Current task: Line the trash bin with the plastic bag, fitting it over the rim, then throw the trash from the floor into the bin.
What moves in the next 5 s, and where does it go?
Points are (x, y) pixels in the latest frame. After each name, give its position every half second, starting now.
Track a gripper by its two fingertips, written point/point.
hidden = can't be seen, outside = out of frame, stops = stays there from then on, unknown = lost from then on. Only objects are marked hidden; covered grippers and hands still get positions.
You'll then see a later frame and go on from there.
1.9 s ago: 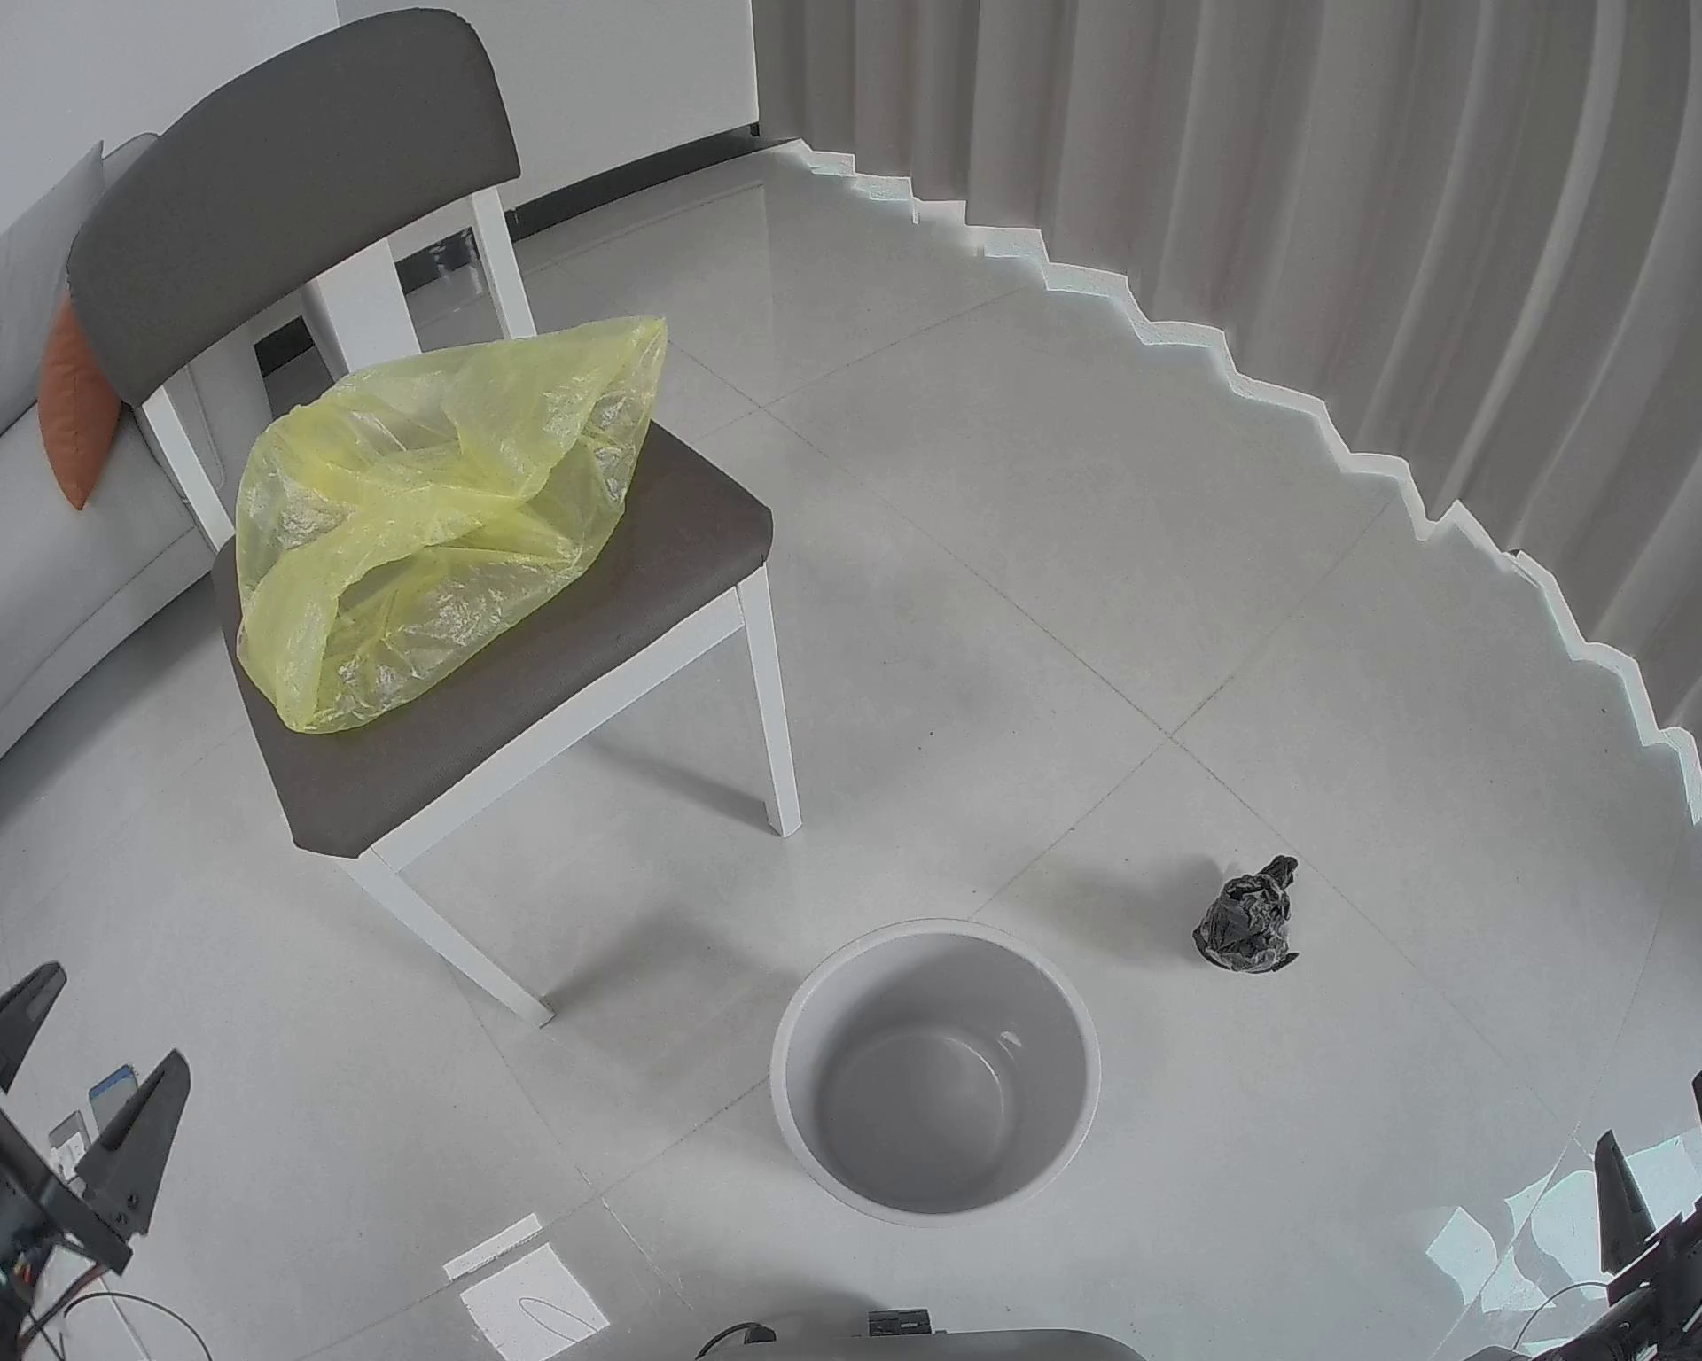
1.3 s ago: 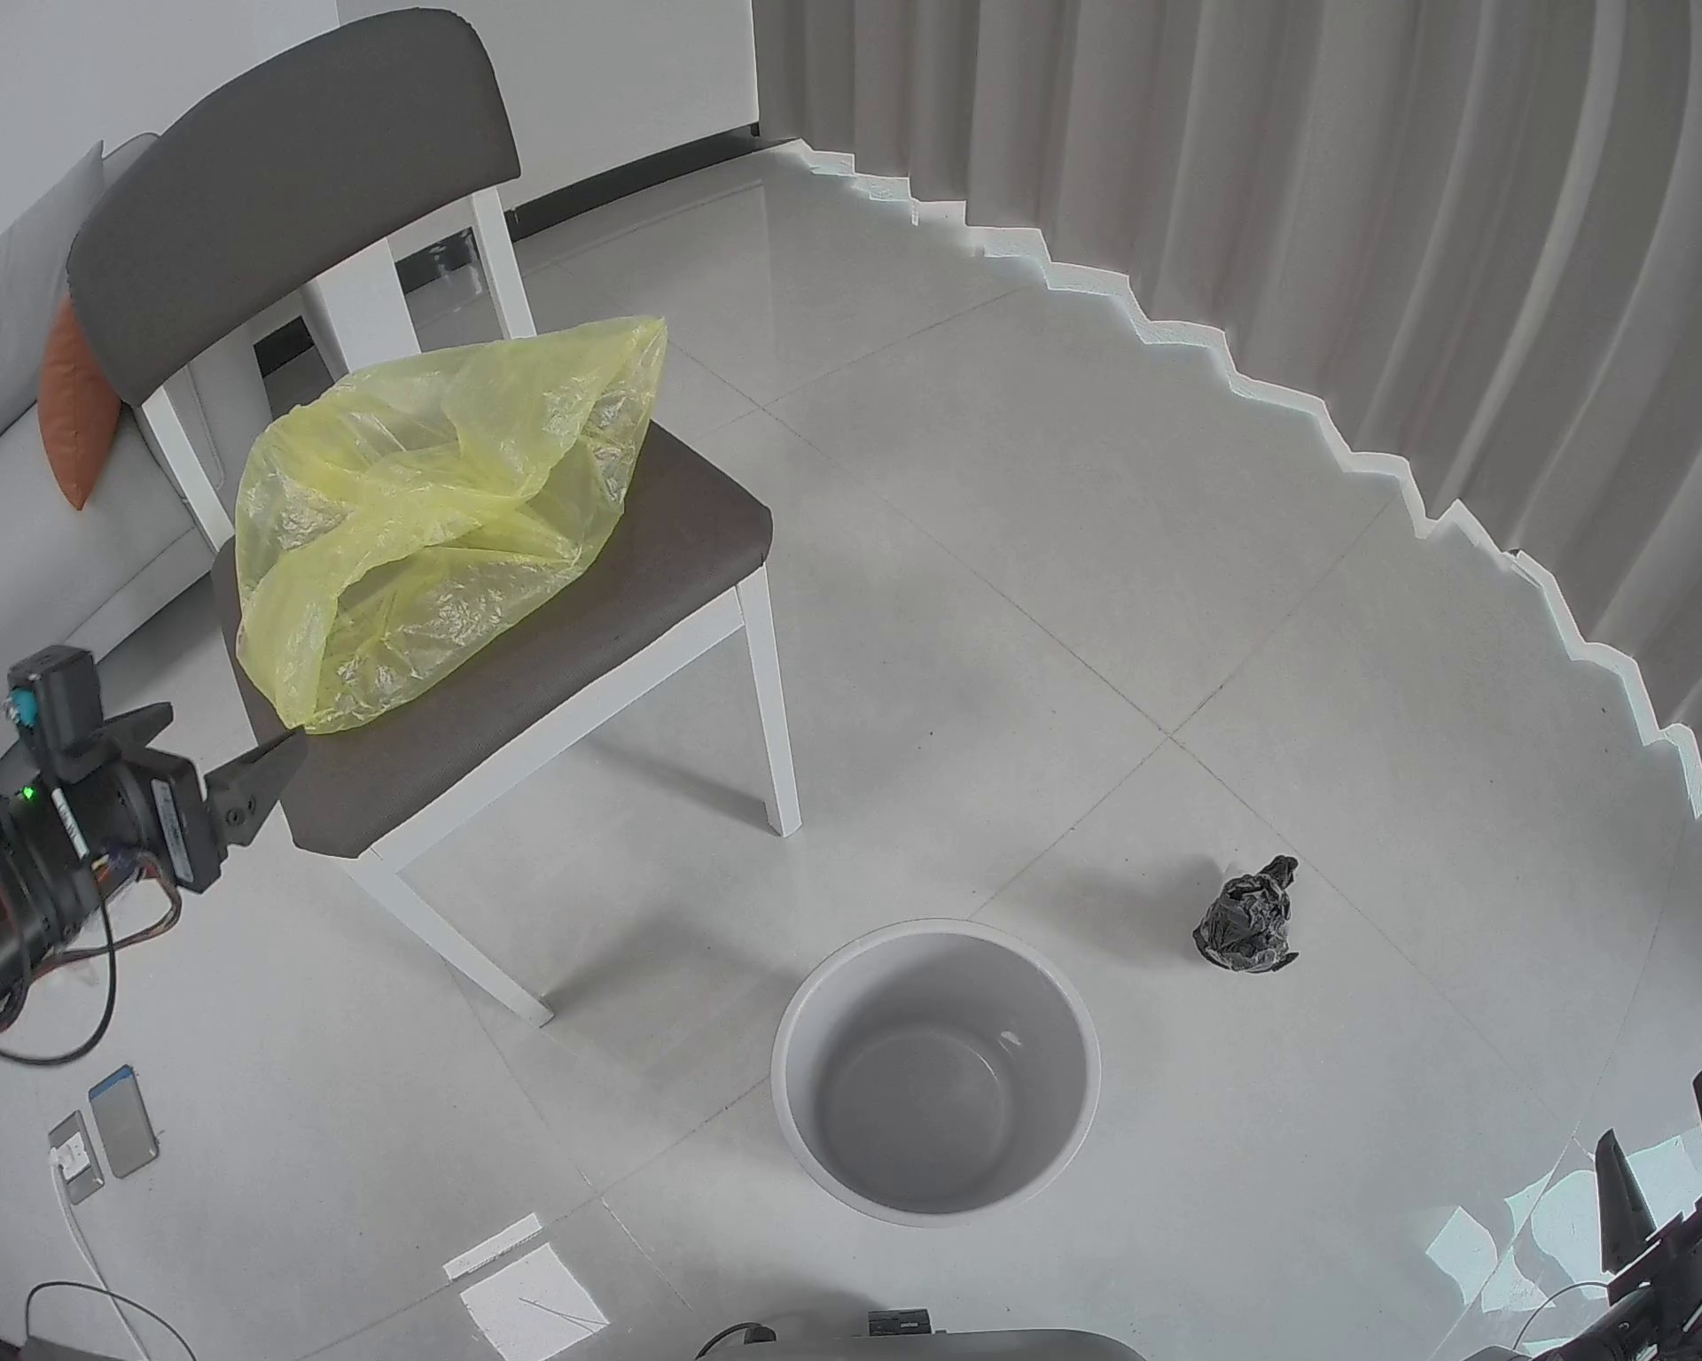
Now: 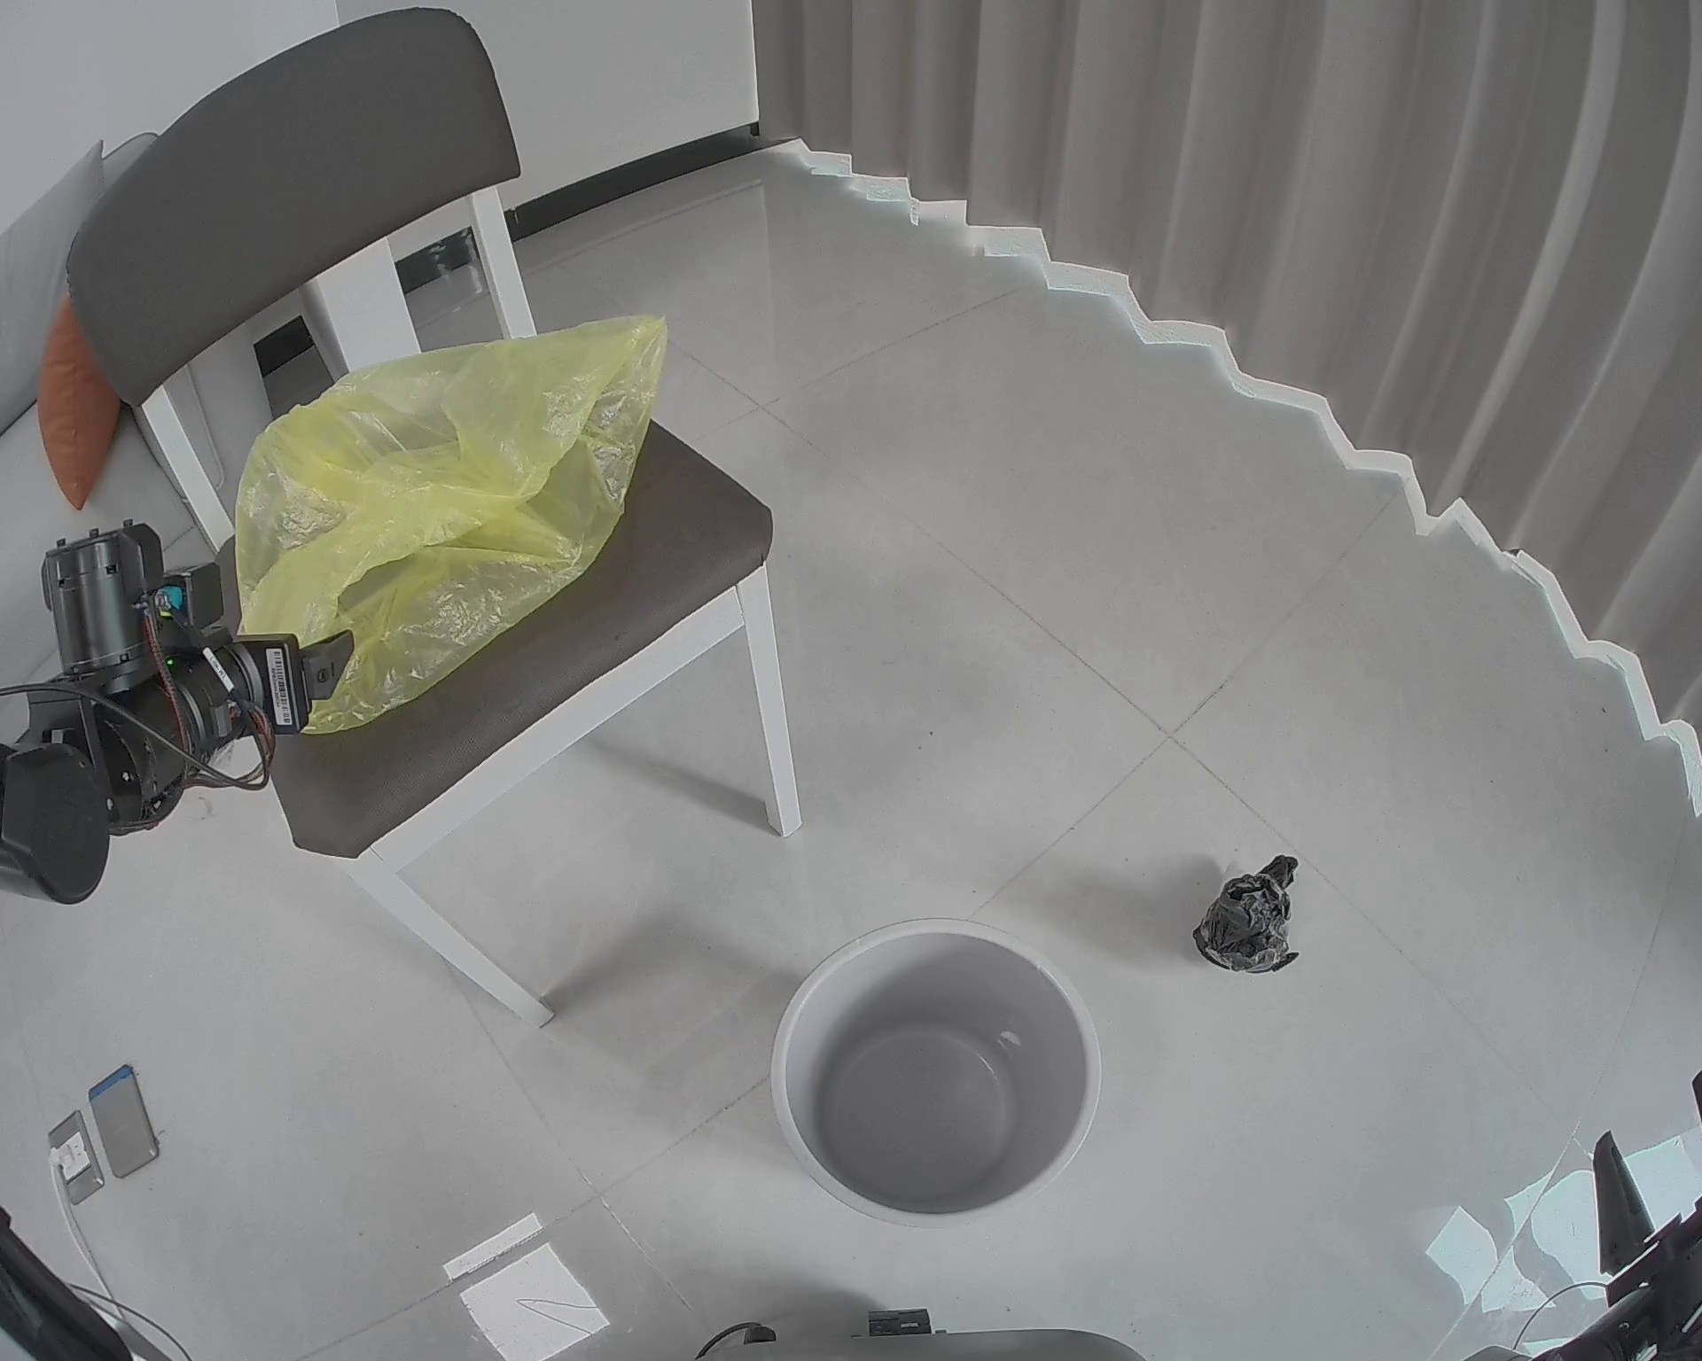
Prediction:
yellow plastic bag: (436, 508) (436, 508) (476, 468) (591, 460) (773, 537) (915, 725) (863, 827) (820, 834) (824, 780) (904, 683) (1013, 613)
robot's left gripper: (231, 652)/(347, 651) (269, 666)/(303, 665) (303, 583)/(310, 583) (472, 444)/(481, 446) (595, 482)/(604, 490) (635, 626)/(643, 642) (574, 636)/(581, 657) (493, 476)/(499, 497) (539, 325)/(546, 342) (704, 113)/(715, 123) (826, 47)/(838, 54)
robot's right gripper: (1612, 1132)/(1699, 1078) (1613, 1132)/(1700, 1078) outside outside outside (1649, 706)/outside (1583, 787)/(1626, 753) (1530, 946)/(1578, 859) (1497, 1025)/(1550, 891) (1456, 983)/(1515, 845) (1393, 980)/(1457, 840)

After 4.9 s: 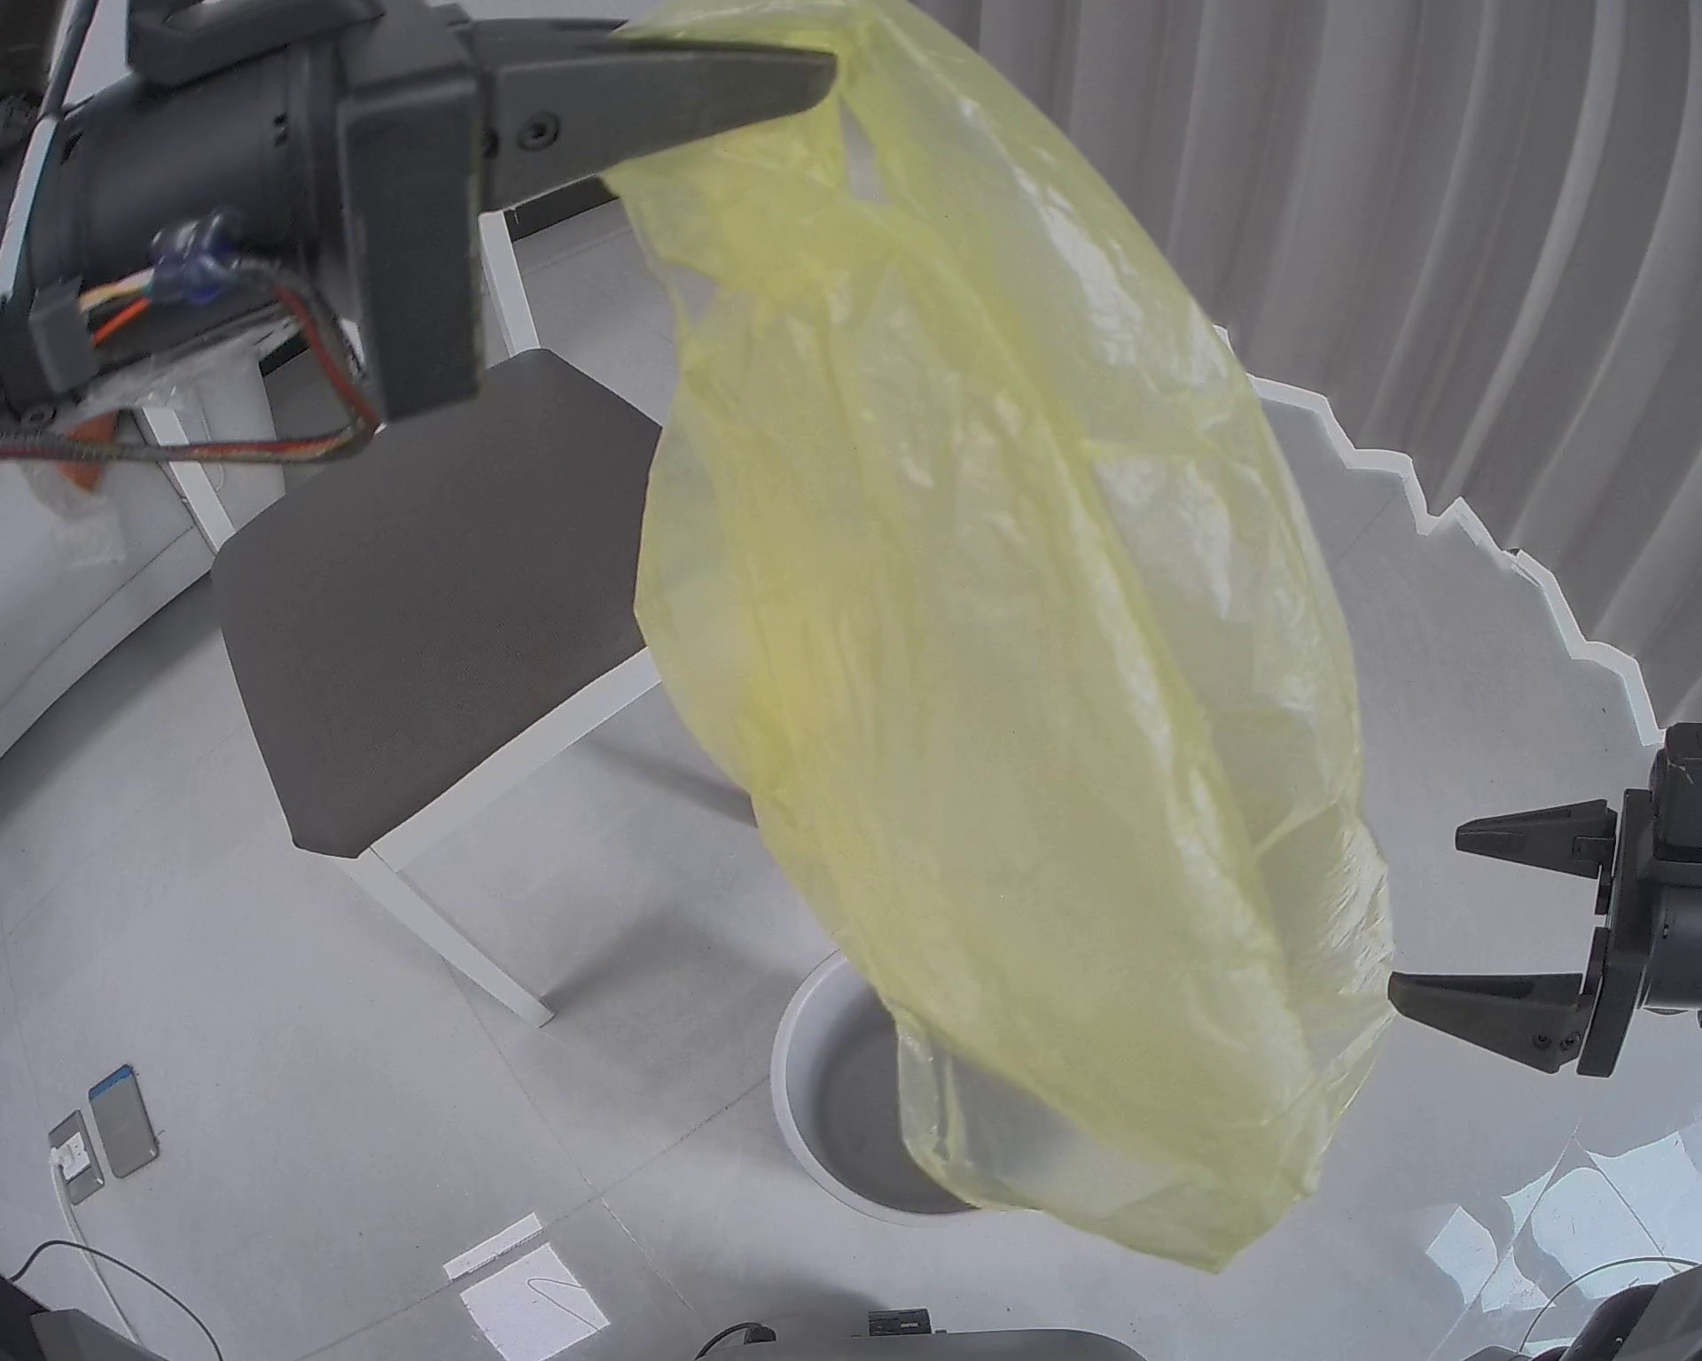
yellow plastic bag: (1011, 617) (1020, 600) (1030, 583) (1041, 573) (1045, 578) (1028, 620) (1023, 795) (1036, 992) (1022, 1068) (1000, 1081) (987, 1093)
robot's left gripper: (812, 71)/(824, 79) (874, 23)/(887, 30) outside outside outside outside (778, 440)/(789, 446) (734, 821)/(743, 828) (750, 943)/(758, 949) (770, 1001)/(777, 1006) (774, 1027)/(782, 1031)
robot's right gripper: (1400, 975)/(1463, 837) (1375, 960)/(1438, 828) (1373, 882)/(1376, 876) (1336, 906)/(1408, 791) (1286, 925)/(1366, 798) (1330, 867)/(1334, 861) (1361, 832)/(1366, 827) (1358, 894)/(1363, 889) (1286, 944)/(1291, 940) (1199, 976)/(1204, 972) (1176, 977)/(1181, 973)

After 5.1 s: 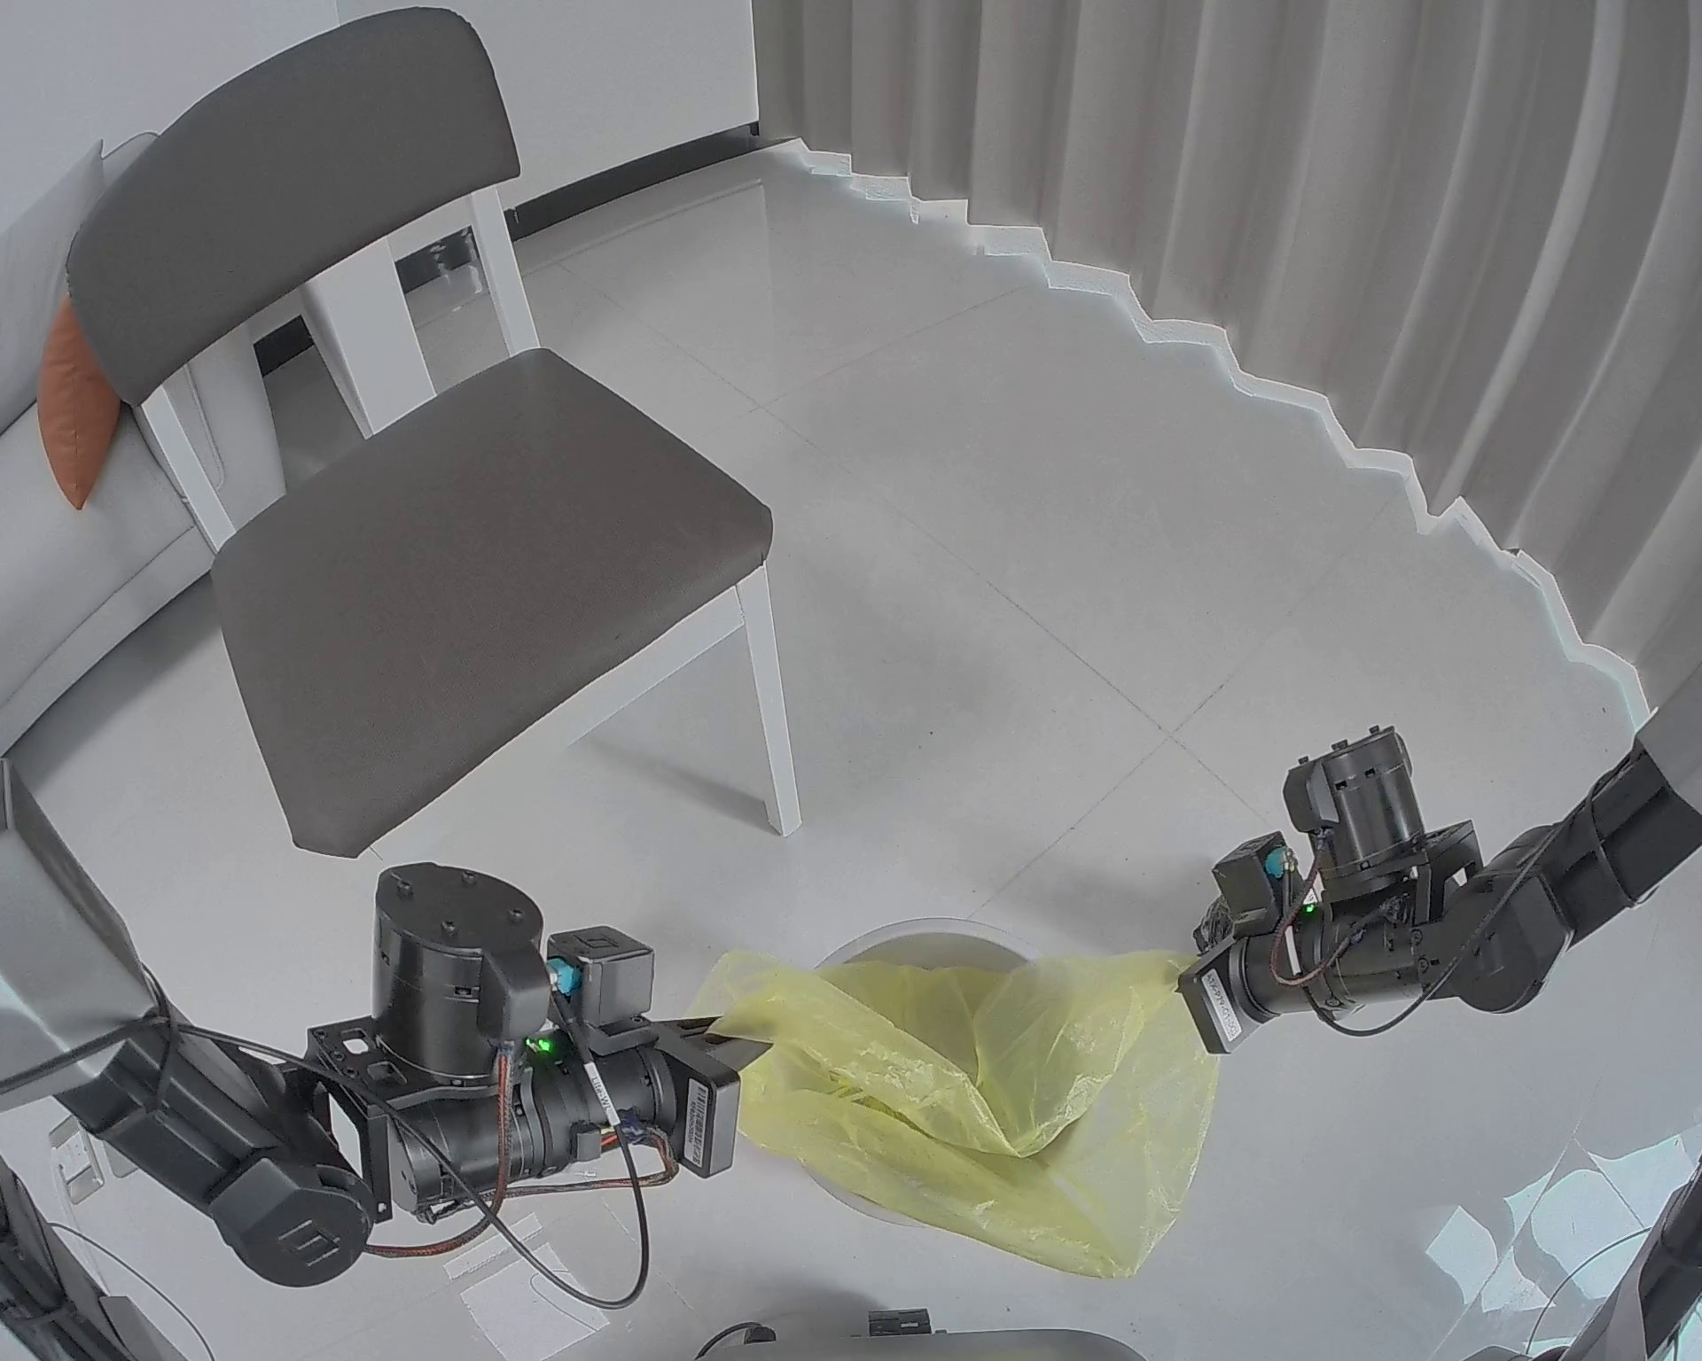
yellow plastic bag: (984, 1095) (960, 1101) (955, 1087) (938, 1087) stops
robot's left gripper: (764, 1033)/(771, 1037) (753, 1059)/(759, 1063) (729, 1038)/(735, 1041) (716, 1010)/(722, 1013) (682, 1062)/(688, 1065) (655, 1079)/(661, 1082) (699, 1037)/(705, 1039) (711, 1025)/(717, 1027) (730, 1009)/(735, 1011) (714, 975)/(777, 999) (667, 977)/(772, 1016)
robot's right gripper: (1172, 975)/(1176, 971) (1145, 986)/(1150, 982) (1141, 966)/(1145, 963) (1125, 958)/(1129, 955) (1124, 994)/(1128, 991) (1128, 1004)/(1132, 1001) (1124, 982)/(1129, 979) (1132, 981)/(1137, 978) (1119, 1019)/(1208, 962) (1101, 999)/(1194, 926) (1034, 1083)/(1101, 956)

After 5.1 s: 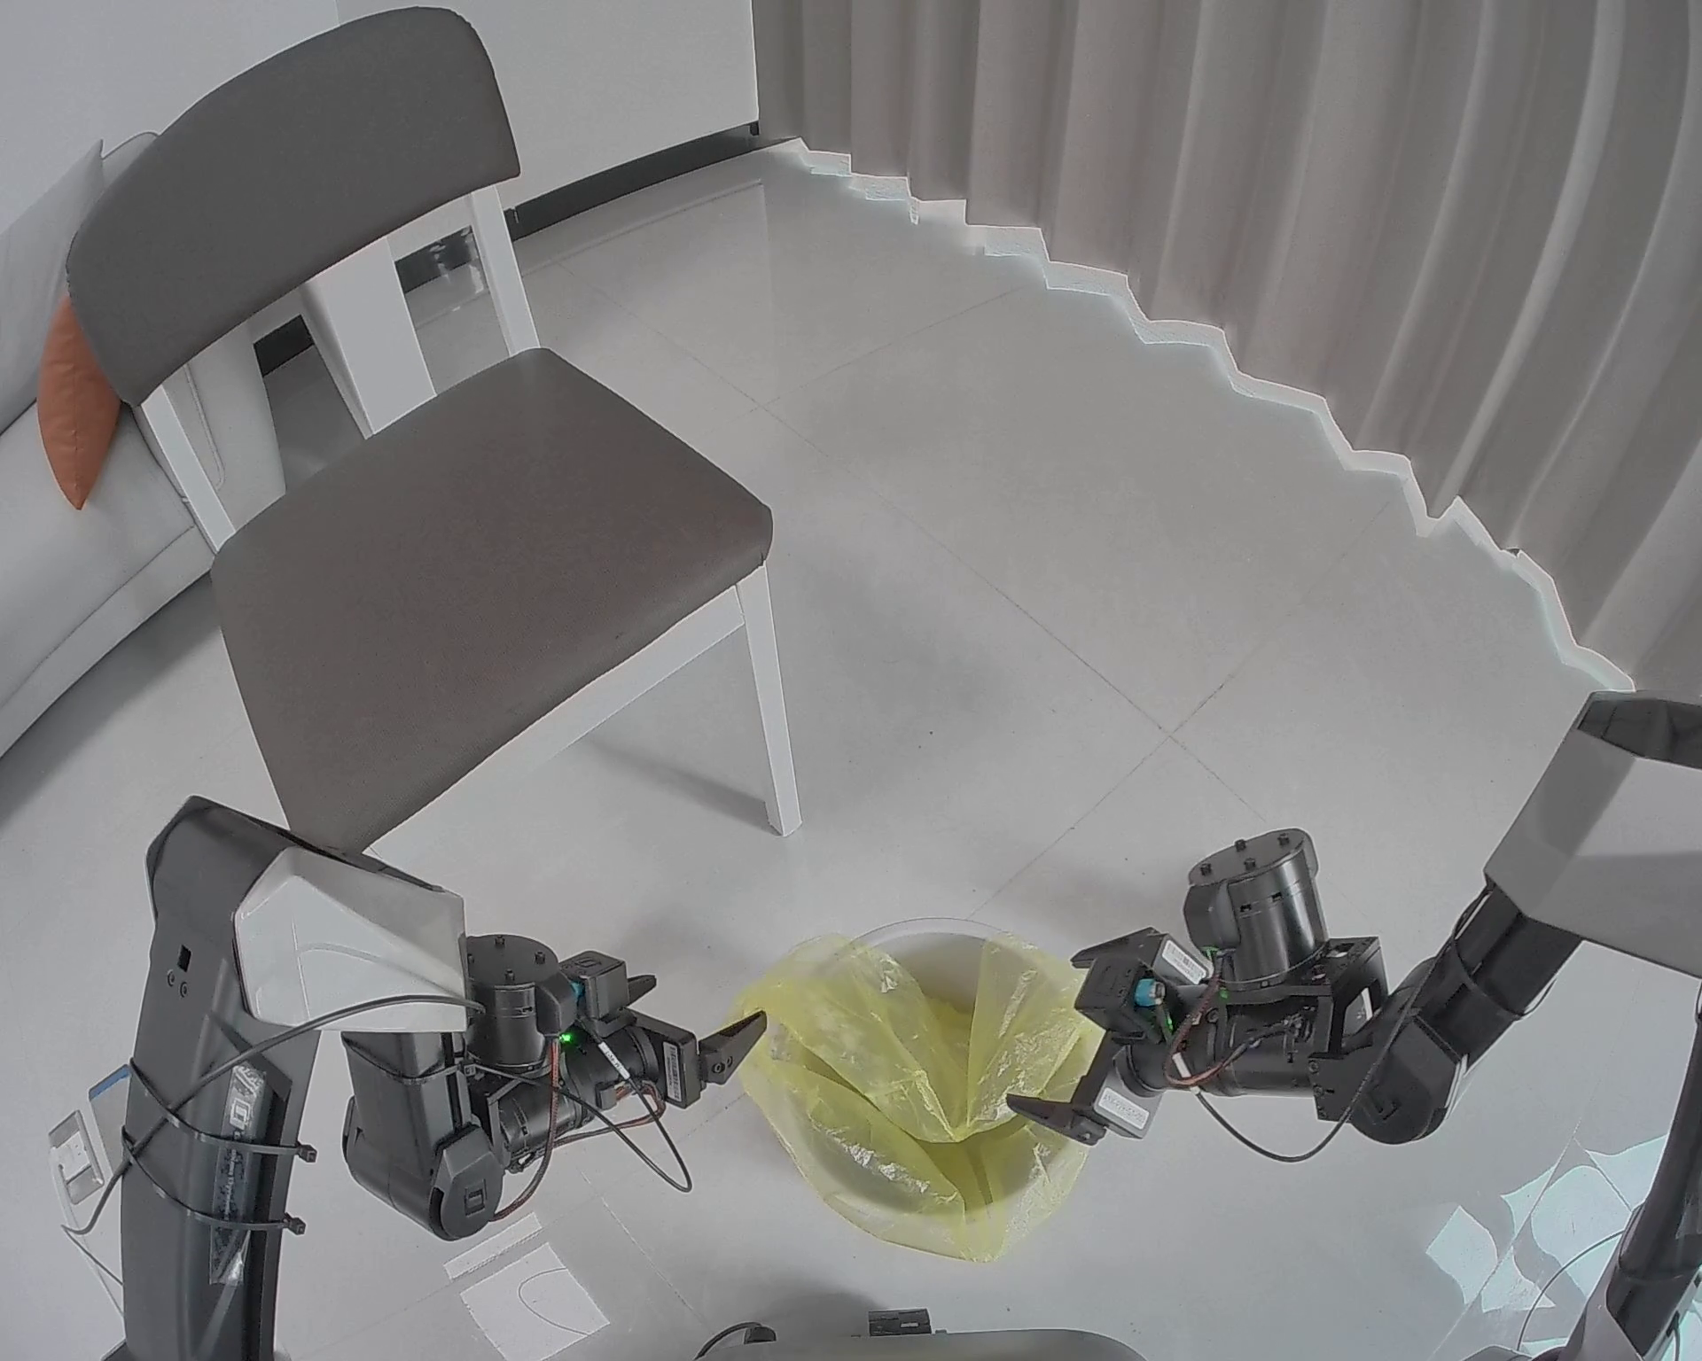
yellow plastic bag: (928, 1085) (920, 1090) (920, 1090) (920, 1080) (925, 1067) (934, 1052) (941, 1043) (937, 1063) stops
robot's left gripper: (658, 986)/(763, 1024) (647, 982)/(753, 1020) (645, 980)/(751, 1018) (639, 978)/(745, 1015) (634, 970)/(741, 1007) (630, 967)/(737, 1004) (630, 947)/(736, 978) (648, 939)/(754, 965) (644, 939)/(749, 964) (637, 938)/(742, 960) (653, 948)/(756, 971)
robot's right gripper: (1015, 1094)/(1079, 965) (915, 1110)/(972, 984) (883, 1119)/(937, 1004) (917, 1045)/(920, 1039) (929, 964)/(932, 958) (945, 881)/(948, 875) (937, 846)/(940, 841) (934, 884)/(947, 861) (926, 894)/(1005, 794) (1048, 865)/(1149, 813) (1099, 978)/(1199, 922)

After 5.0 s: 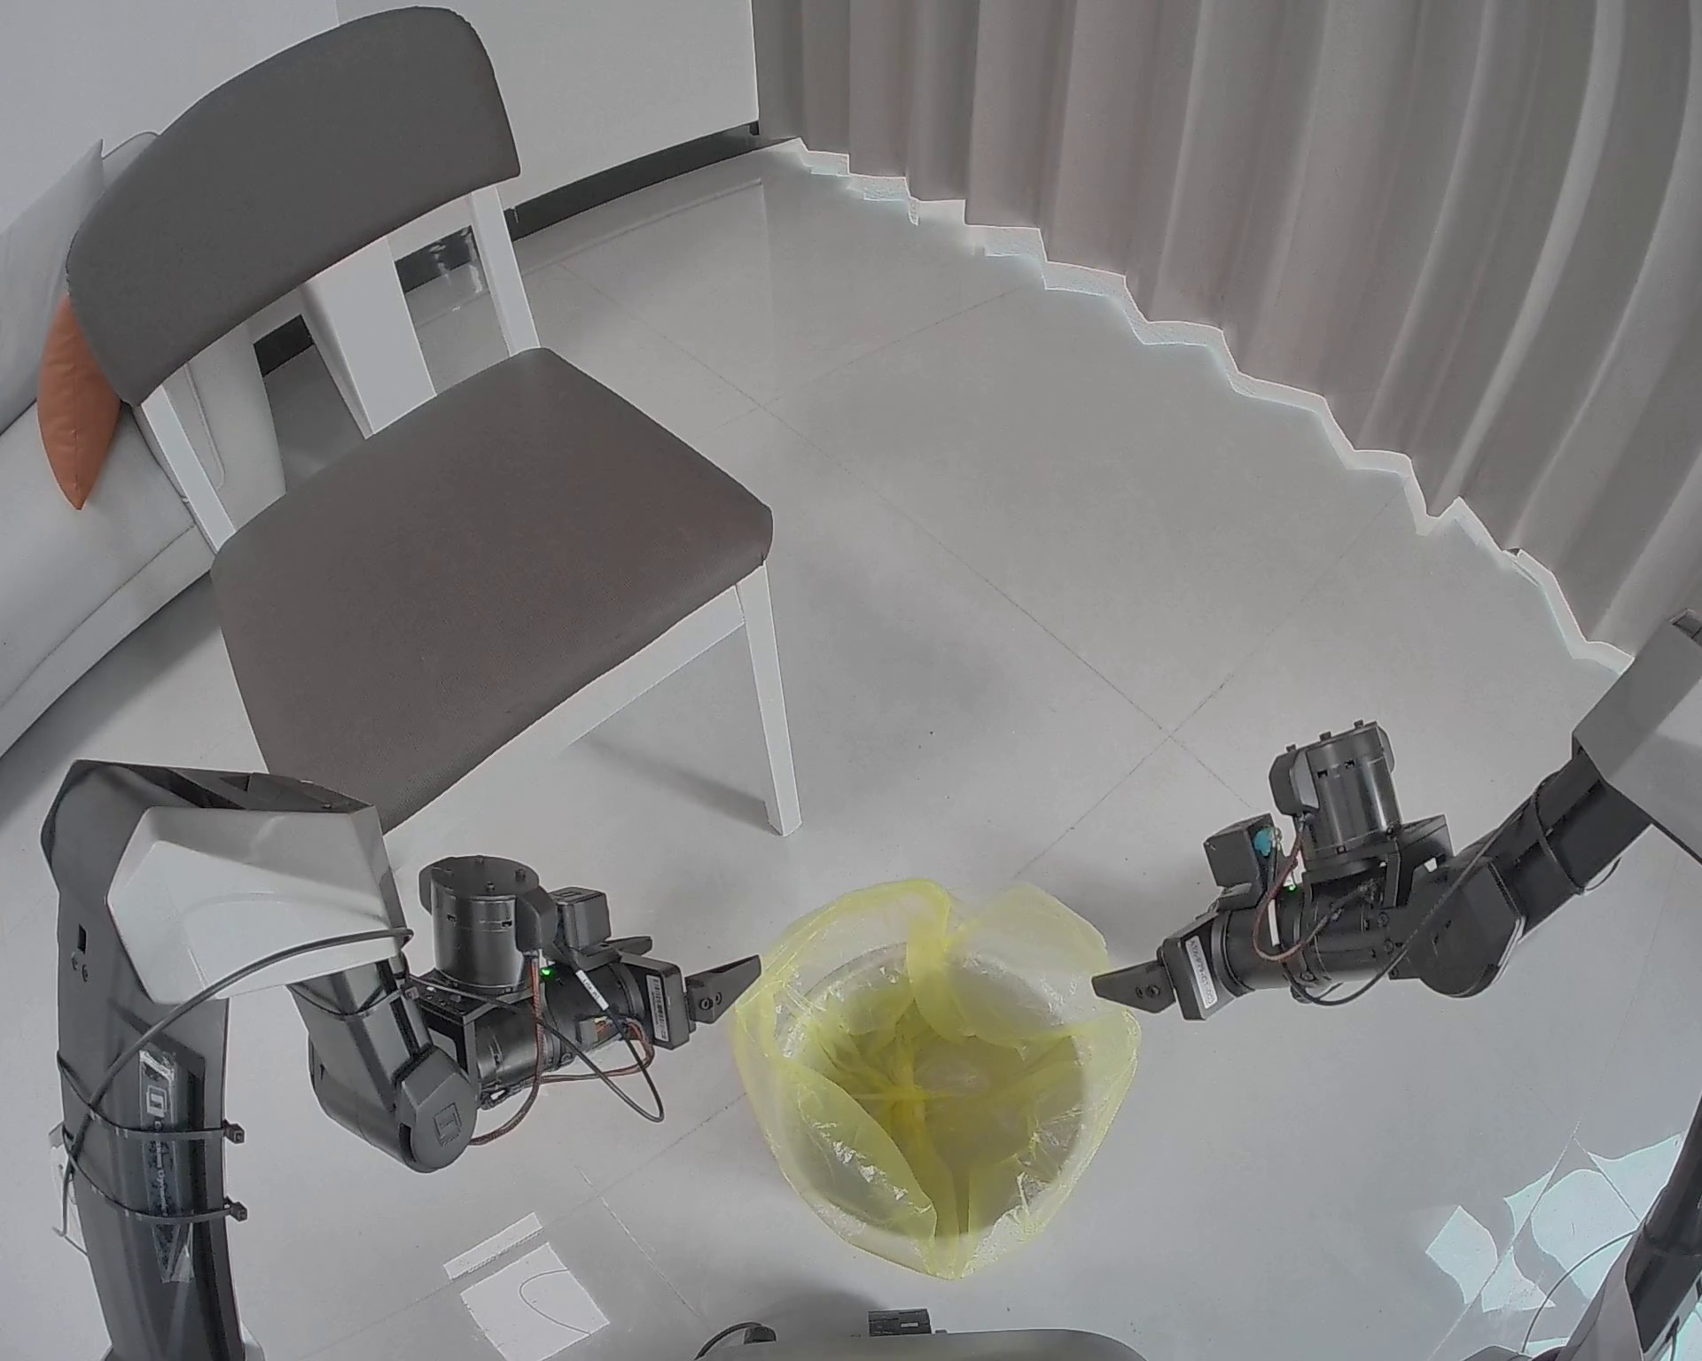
yellow plastic bag: (939, 1069) (938, 1069) (934, 1069) (936, 1070) (934, 1067) (931, 1087) (933, 1109) (929, 1112) (922, 1117) (929, 1118) (937, 1119)
robot's left gripper: (653, 948)/(756, 971) (702, 956)/(805, 982) (747, 987)/(752, 988) (751, 988)/(757, 989) (752, 981)/(757, 982) (744, 1009)/(749, 1011) (732, 1046)/(736, 1047) (719, 1058)/(730, 1061) (651, 1047)/(751, 1076) (652, 1052)/(752, 1092) (680, 1028)/(781, 1068)
robot's right gripper: (1099, 978)/(1199, 922) (1098, 1023)/(1197, 960) (1066, 1042)/(1164, 977) (1095, 1044)/(1146, 1010) (1118, 1009)/(1122, 1007) (1111, 1033)/(1115, 1030) (1123, 1070)/(1127, 1067) (1125, 1084)/(1142, 1072) (1113, 1113)/(1201, 1048) (1125, 1105)/(1212, 1038) (1118, 1100)/(1203, 1034)

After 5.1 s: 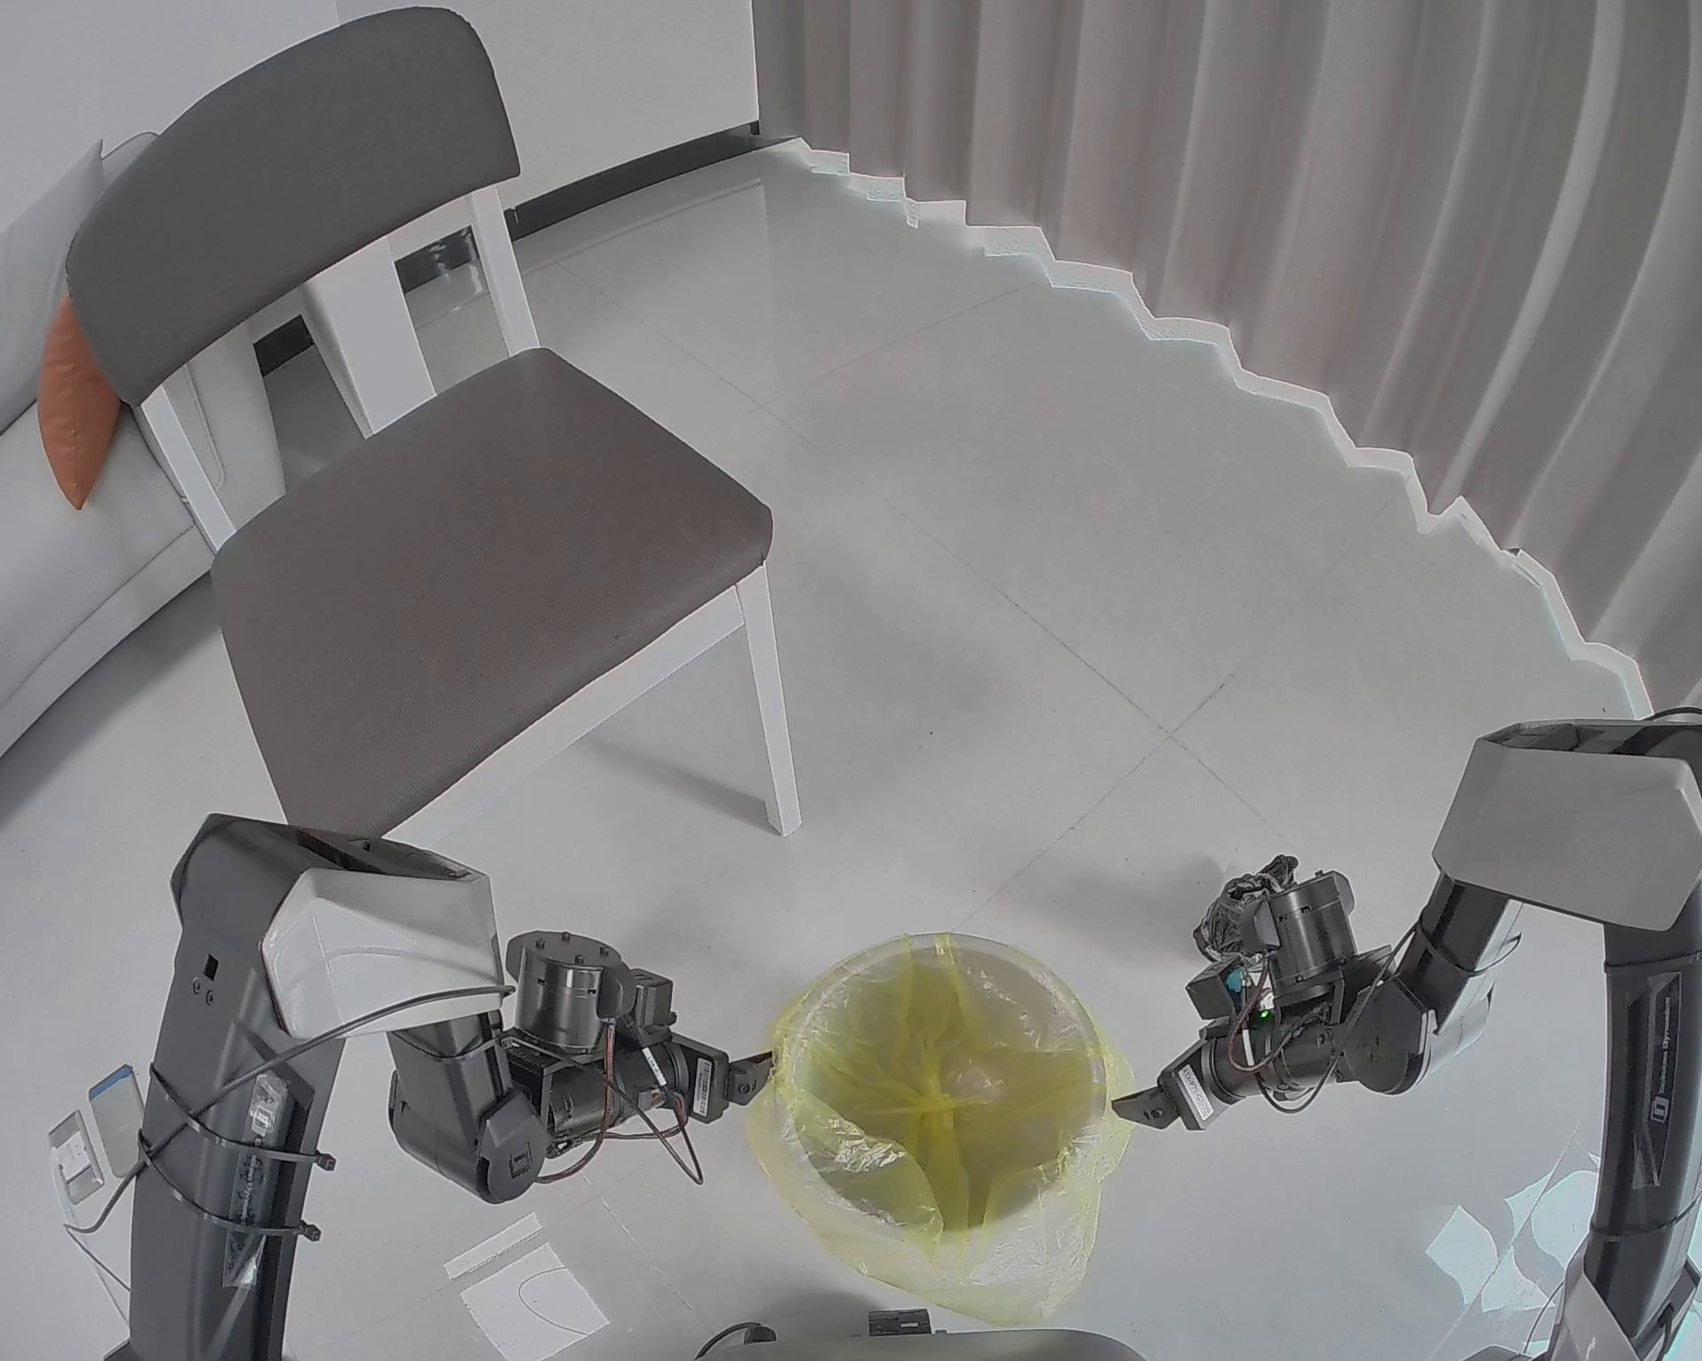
crumpled black trash: (1247, 920) (1247, 920) (1247, 920) (1247, 920) (1247, 920) (1247, 920) (1247, 920) (1240, 927) (1223, 921) (1234, 805) (1024, 914)
robot's left gripper: (679, 1022)/(780, 1062) (630, 1002)/(732, 1038) (619, 988)/(723, 1022) (616, 972)/(720, 1007) (617, 978)/(722, 1015) (626, 989)/(731, 1029) (625, 997)/(731, 1037) (624, 997)/(730, 1036) (620, 1003)/(726, 1042) (607, 1004)/(713, 1041) (596, 1001)/(703, 1035)
robot's right gripper: (1117, 1100)/(1202, 1035) (1117, 1099)/(1198, 1035) (1145, 1099)/(1227, 1035) (1236, 1017)/(1322, 958) (1244, 939)/(1326, 883) (1219, 920)/(1295, 866) (1207, 918)/(1282, 865) (1248, 895)/(1255, 891) (1269, 886)/(1273, 883) (1266, 754)/(1270, 750) (1081, 859)/(1086, 852)

